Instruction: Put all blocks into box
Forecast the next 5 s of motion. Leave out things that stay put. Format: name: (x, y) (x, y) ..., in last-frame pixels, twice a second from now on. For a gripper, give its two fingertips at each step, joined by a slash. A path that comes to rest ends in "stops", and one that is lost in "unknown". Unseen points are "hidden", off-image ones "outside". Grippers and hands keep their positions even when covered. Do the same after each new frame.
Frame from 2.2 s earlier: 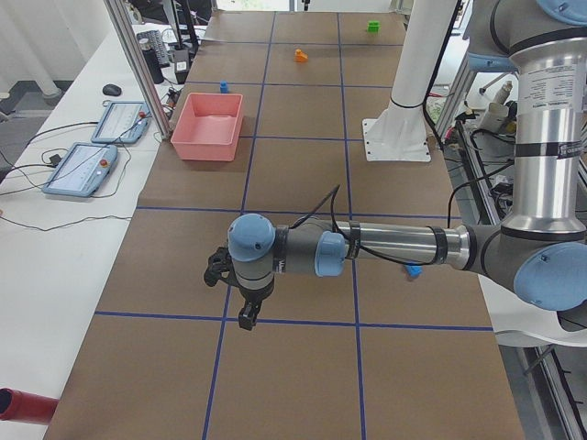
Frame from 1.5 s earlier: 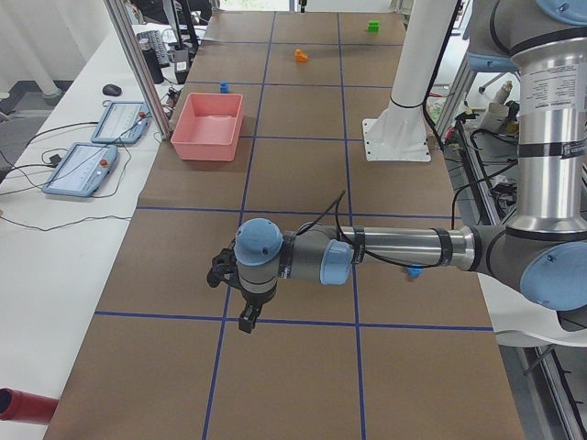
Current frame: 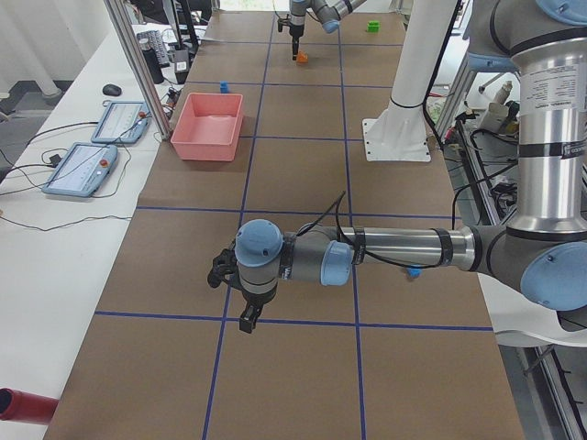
orange block: (301, 56) (293, 57) (285, 58) (278, 59) (247, 65) (224, 78) (219, 91) (221, 104) (223, 117) stops
robot's left gripper: (252, 325)/(267, 293) (252, 325)/(267, 293) (252, 325)/(267, 294) (252, 326)/(267, 294) (253, 326)/(267, 294) (253, 327)/(268, 295) (253, 325)/(268, 294) (251, 322)/(266, 292) (232, 304)/(252, 277) (236, 285)/(255, 259) (259, 255)/(277, 232)
robot's right gripper: (295, 60)/(294, 53) (298, 62)/(298, 55) (296, 61)/(296, 58) (275, 60)/(275, 58) (243, 67)/(244, 65) (215, 79)/(217, 76) (213, 102)/(215, 97) (216, 111)/(218, 105) (213, 110)/(217, 97) (208, 91)/(211, 79) (220, 63)/(222, 51)

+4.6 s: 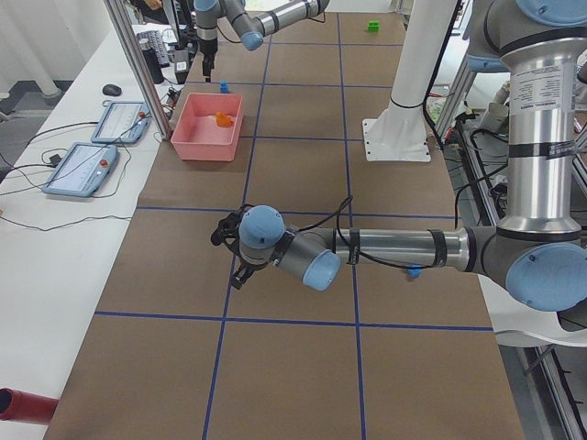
purple block: hidden hidden (301, 257) (301, 257) (301, 257) (298, 243) (293, 216) (267, 162) (239, 112) (227, 123) (216, 134)
robot's left gripper: (242, 279)/(262, 254) (265, 252)/(283, 230) (281, 257)/(300, 240) (292, 261)/(310, 247) (291, 259)/(304, 248) (294, 255)/(301, 249) (288, 224)/(293, 217) (264, 153)/(265, 145) (233, 113)/(232, 106) (207, 115)/(205, 109) (206, 124)/(204, 114)
robot's right gripper: (210, 82)/(213, 70) (224, 59)/(226, 48) (241, 50)/(241, 40) (249, 43)/(249, 34) (249, 42)/(249, 34) (249, 43)/(249, 35) (249, 46)/(249, 38) (246, 52)/(246, 43) (239, 57)/(239, 48) (236, 59)/(236, 49) (235, 63)/(235, 53)

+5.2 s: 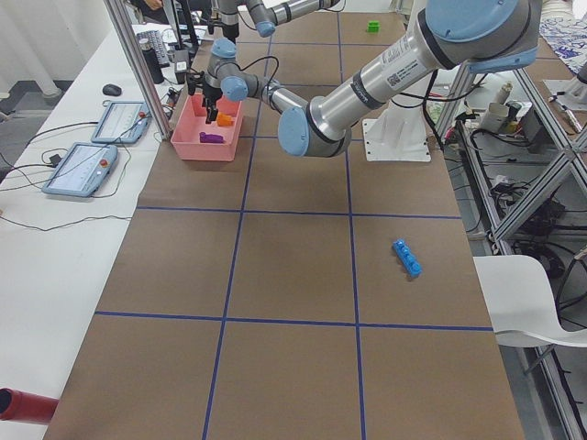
small blue block: hidden hidden hidden hidden hidden (200, 77) (198, 89) (199, 109) (200, 115) stops
robot's left gripper: (209, 124)/(205, 109) (215, 133)/(215, 115) (216, 139)/(216, 121) (217, 139)/(217, 121) (218, 139)/(218, 121) (220, 143)/(220, 124) (224, 153)/(223, 135) (227, 164)/(228, 145) (237, 169)/(238, 150) (265, 181)/(266, 159) (283, 173)/(285, 150)
robot's right gripper: (234, 65)/(234, 55) (223, 77)/(225, 67) (221, 90)/(224, 80) (224, 91)/(225, 87) (213, 83)/(215, 79) (198, 78)/(202, 75) (197, 87)/(202, 84) (200, 94)/(209, 87) (201, 77)/(210, 67) (218, 55)/(224, 46) (237, 41)/(242, 33)

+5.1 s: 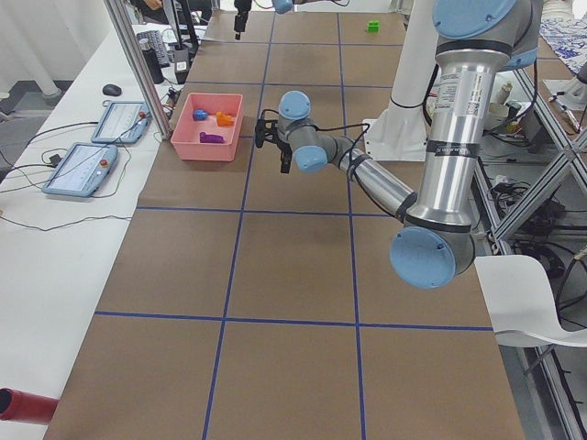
robot's left gripper: (284, 171)/(287, 148) (309, 175)/(316, 153) (335, 205)/(347, 185) (360, 244)/(377, 228) (385, 255)/(405, 241) (401, 260)/(421, 248) (405, 266)/(424, 255) (406, 269)/(424, 259) (410, 269)/(421, 263) stops
robot's right gripper: (239, 40)/(244, 32) (260, 31)/(263, 24) (287, 21)/(288, 12) (294, 19)/(294, 10) stops

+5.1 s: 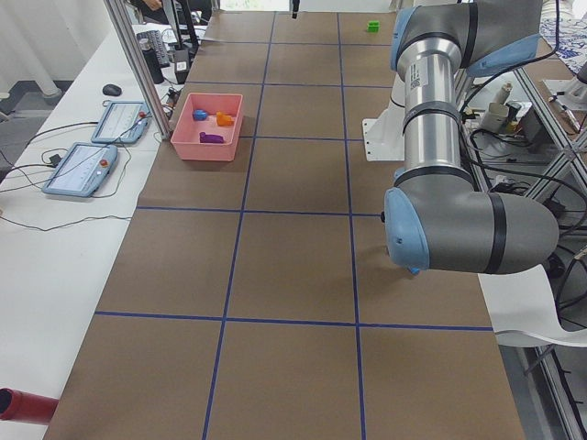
long blue block: (406, 256) (385, 223) (364, 190) (331, 157) (295, 131) (253, 113) hidden hidden hidden hidden hidden
robot's left gripper: (409, 266)/(416, 261) (401, 240)/(407, 235) (372, 201)/(376, 193) (341, 164)/(344, 156) (308, 141)/(310, 133) (264, 122)/(265, 114) (225, 109)/(225, 102) (206, 115)/(206, 106) (228, 126)/(228, 107) (246, 167)/(252, 147) (244, 218)/(259, 197)
robot's right gripper: (295, 19)/(295, 10) (295, 19)/(295, 10) (297, 19)/(296, 10) (304, 13)/(302, 4) (312, 8)/(309, 0) (318, 10)/(316, 3) (322, 12)/(320, 5) (323, 13)/(321, 5) (329, 14)/(328, 6) (346, 15)/(344, 7) (356, 18)/(354, 10)

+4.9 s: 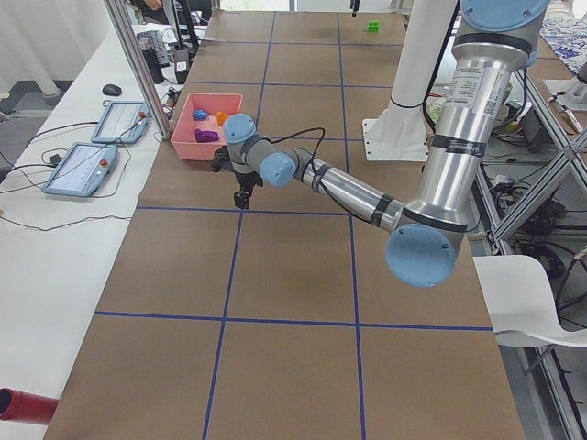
green block: (373, 27) (373, 27) (373, 27) (373, 27) (373, 27) (373, 27) (373, 27) (363, 25) (343, 23) (313, 15) (292, 9)
robot's left gripper: (247, 208)/(260, 187) (242, 265)/(263, 244) (246, 271)/(268, 250) (247, 269)/(269, 248) (246, 268)/(268, 247) (246, 267)/(268, 246) (246, 264)/(268, 243) (248, 264)/(270, 244) (258, 282)/(276, 257) (258, 297)/(272, 268) (258, 309)/(268, 278)
robot's right gripper: (354, 18)/(352, 10) (364, 21)/(362, 13) (369, 23)/(368, 16) (372, 26)/(371, 20) (371, 27)/(370, 23) (372, 28)/(371, 24) (372, 28)/(371, 25) (367, 27)/(367, 25) (347, 24)/(346, 22) (310, 16)/(310, 13) (280, 7)/(280, 4)

